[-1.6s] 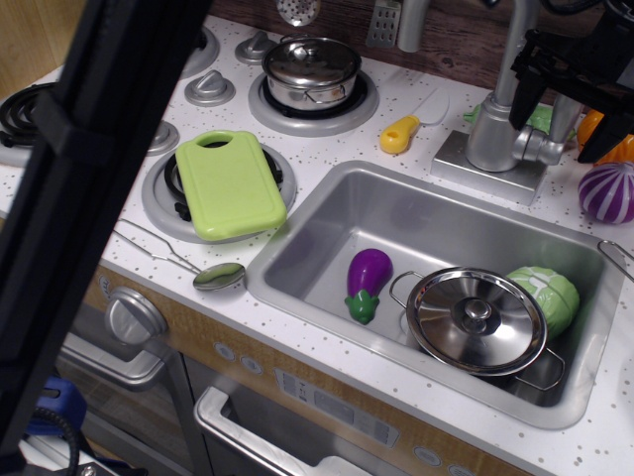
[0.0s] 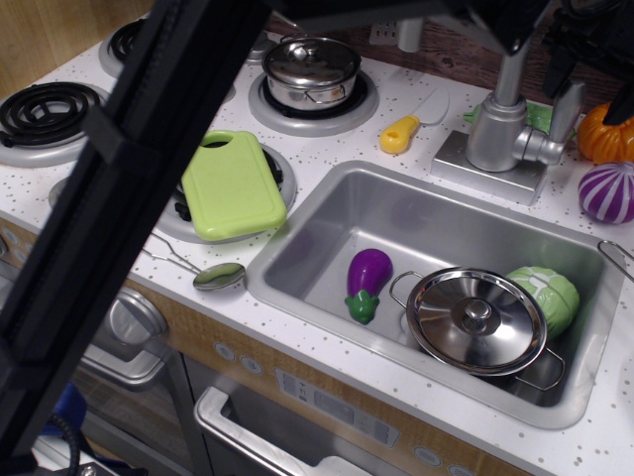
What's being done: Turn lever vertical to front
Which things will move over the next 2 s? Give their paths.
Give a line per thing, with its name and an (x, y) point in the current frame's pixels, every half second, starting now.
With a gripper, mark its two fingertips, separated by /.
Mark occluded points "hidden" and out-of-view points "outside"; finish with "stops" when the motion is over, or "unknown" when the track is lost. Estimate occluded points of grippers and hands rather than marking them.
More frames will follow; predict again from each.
silver faucet lever: (560, 126) (560, 127) (555, 136) (547, 155) (542, 167)
black gripper: (549, 93)/(608, 123) (548, 99)/(595, 120) (541, 120)/(580, 135) (528, 158)/(566, 171) (519, 184)/(568, 199)

